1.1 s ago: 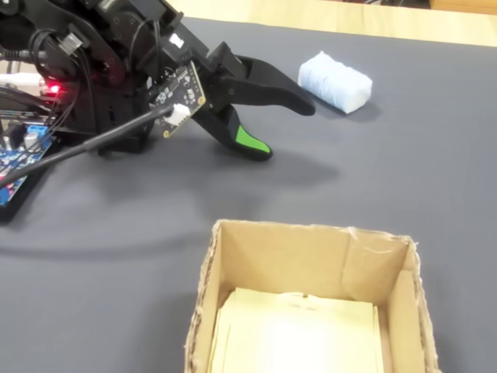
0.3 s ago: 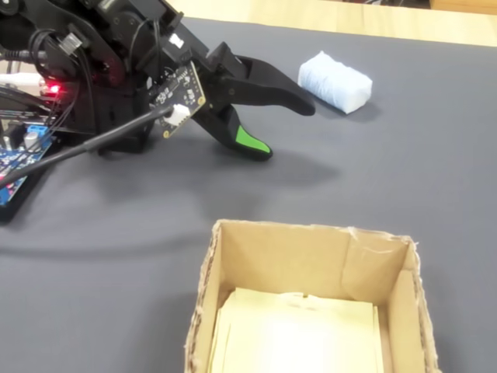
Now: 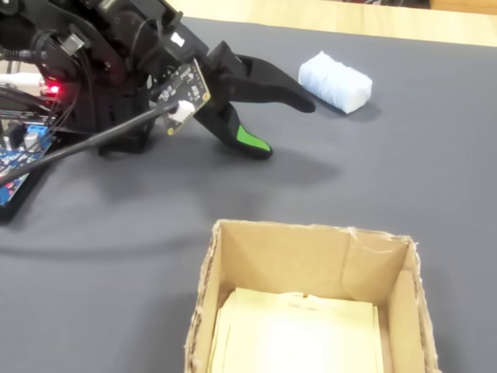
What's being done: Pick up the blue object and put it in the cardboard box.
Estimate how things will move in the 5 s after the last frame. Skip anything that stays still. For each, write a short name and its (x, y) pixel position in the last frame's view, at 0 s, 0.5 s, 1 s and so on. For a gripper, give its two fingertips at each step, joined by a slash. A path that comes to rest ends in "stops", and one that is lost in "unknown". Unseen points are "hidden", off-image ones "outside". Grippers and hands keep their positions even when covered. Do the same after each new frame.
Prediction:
light blue yarn-wrapped block: (335, 82) (335, 82) (335, 82) (335, 83) (337, 85) (338, 87) (358, 69) (346, 71) (324, 82) (334, 147) (351, 226)
black robot gripper: (269, 153)/(313, 108) (271, 141)/(310, 91) (268, 134)/(301, 78) (261, 117)/(295, 71) (283, 110)/(316, 73) (305, 102)/(337, 76) (329, 84)/(363, 59) (323, 88)/(361, 56) (311, 101)/(352, 58) (329, 105)/(373, 51) (355, 106)/(402, 42)

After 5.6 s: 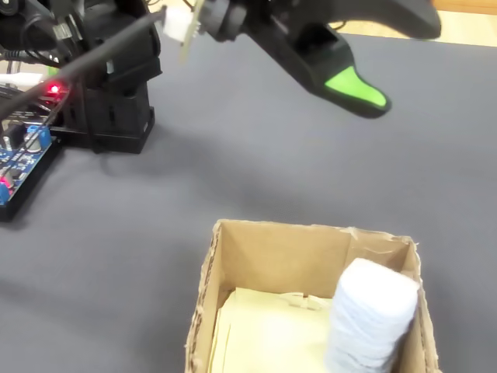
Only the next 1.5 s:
black robot gripper: (386, 108)/(436, 32) (341, 128)/(388, 66) (295, 149)/(340, 99) (268, 161)/(311, 120)

